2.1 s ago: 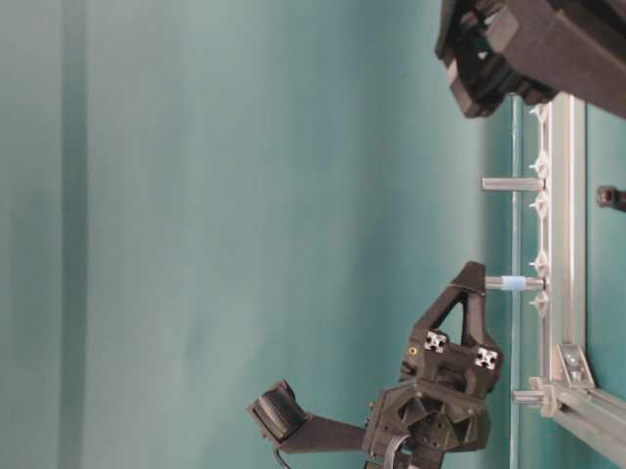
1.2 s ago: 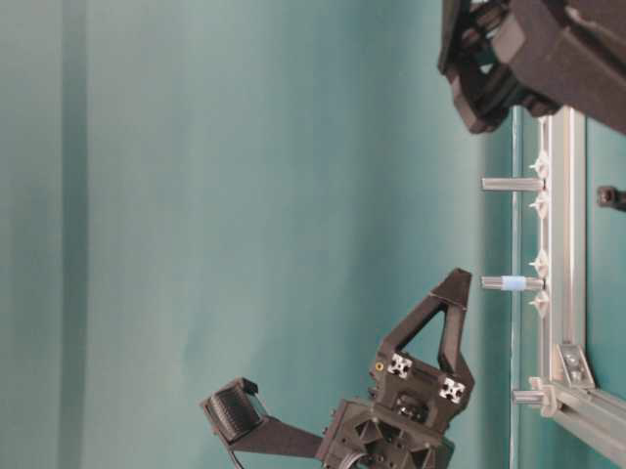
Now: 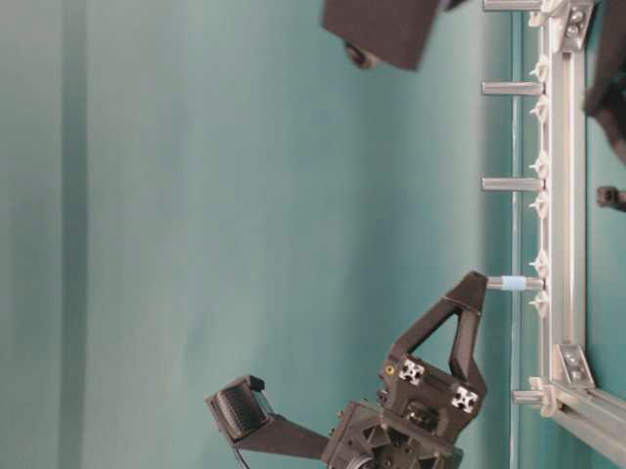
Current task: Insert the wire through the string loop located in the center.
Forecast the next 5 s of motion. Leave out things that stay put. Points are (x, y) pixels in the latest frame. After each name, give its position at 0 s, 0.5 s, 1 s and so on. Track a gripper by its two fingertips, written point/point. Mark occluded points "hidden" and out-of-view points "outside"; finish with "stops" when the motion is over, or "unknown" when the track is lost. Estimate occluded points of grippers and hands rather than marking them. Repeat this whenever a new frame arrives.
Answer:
left gripper: (479, 274)/(479, 274) (482, 275)/(482, 275) (484, 276)/(484, 276) (480, 275)/(480, 275) (482, 277)/(482, 277) (484, 279)/(484, 279) (487, 280)/(487, 280) (488, 281)/(488, 281) stops

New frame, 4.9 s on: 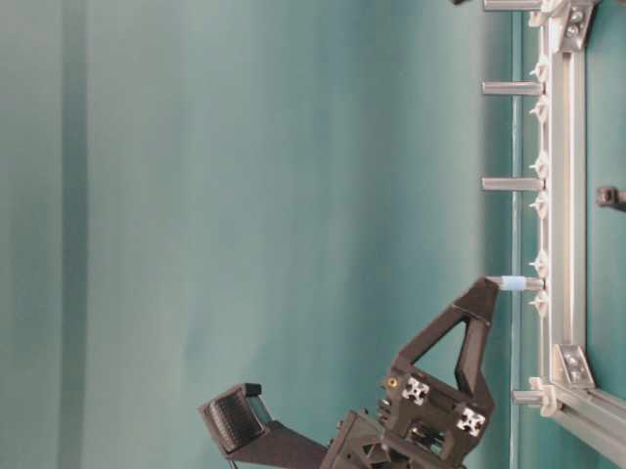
left gripper: (491, 280)/(491, 280) (494, 279)/(494, 279) (495, 279)/(495, 279) (496, 278)/(496, 278) (496, 278)/(496, 278) (498, 278)/(498, 278) (506, 277)/(506, 277) (514, 277)/(514, 277) (521, 277)/(521, 277) (565, 286)/(565, 286) (605, 297)/(605, 297)

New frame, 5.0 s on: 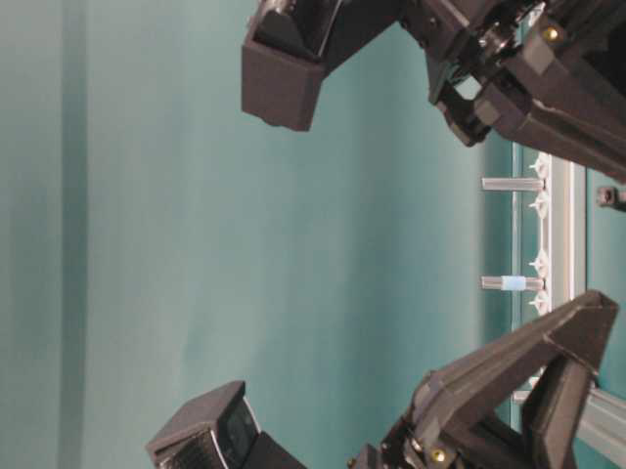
left gripper: (604, 297)/(604, 297) (623, 312)/(620, 310) (624, 303)/(587, 285) (624, 304)/(595, 282) outside outside outside outside outside outside outside

